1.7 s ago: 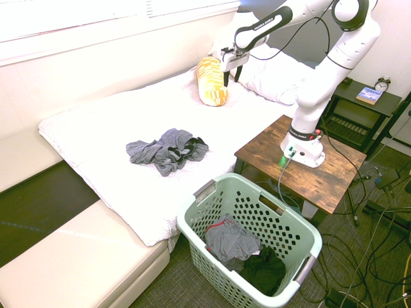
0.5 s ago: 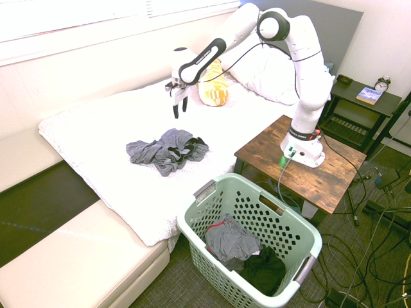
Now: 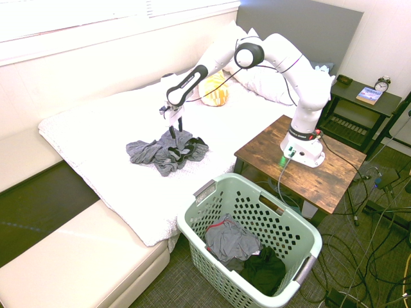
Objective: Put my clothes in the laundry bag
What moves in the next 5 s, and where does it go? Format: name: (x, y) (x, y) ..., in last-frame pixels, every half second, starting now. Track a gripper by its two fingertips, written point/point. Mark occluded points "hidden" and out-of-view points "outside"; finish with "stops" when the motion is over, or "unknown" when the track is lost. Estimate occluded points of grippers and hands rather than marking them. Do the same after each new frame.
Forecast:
gray sweatpants: (168, 151) (169, 152) (169, 152) (169, 152) (169, 152) (168, 151) (167, 146) (171, 146) (211, 169) (220, 179) (222, 192)
robot gripper: (174, 139)/(181, 132) (183, 149)/(189, 141) (185, 153)/(191, 145) (185, 153)/(190, 147) (185, 152)/(189, 148) (183, 146)/(185, 144) (175, 129)/(177, 127) (179, 130)/(181, 127) (236, 162)/(236, 159) (250, 179)/(251, 176) (244, 184)/(245, 172)

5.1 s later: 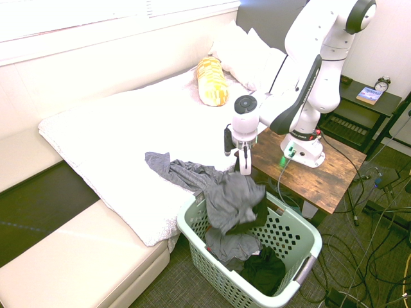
gray sweatpants: (222, 194) (214, 205) (213, 205) (213, 205) (213, 205) (213, 206) (213, 206) (214, 204) (215, 203) (221, 209) (231, 214)
robot gripper: (243, 184)/(243, 171) (225, 168)/(225, 157) (210, 170)/(210, 159) (195, 173)/(196, 163) (182, 176)/(184, 167) (184, 179)/(185, 172) (185, 178)/(186, 174) (185, 168)/(187, 165) (186, 159)/(187, 156) (212, 170)/(213, 167) (248, 184)/(248, 180)

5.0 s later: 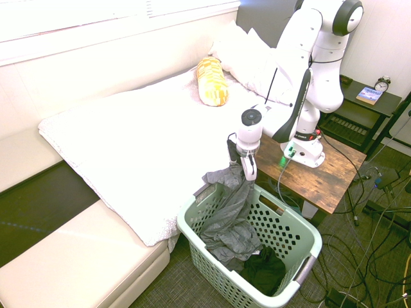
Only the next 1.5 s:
gray sweatpants: (231, 214) (231, 216) (230, 224) (230, 230)
robot gripper: (248, 184)/(248, 180) (250, 187)/(247, 179) (239, 182)/(237, 170) (217, 147)/(219, 135)

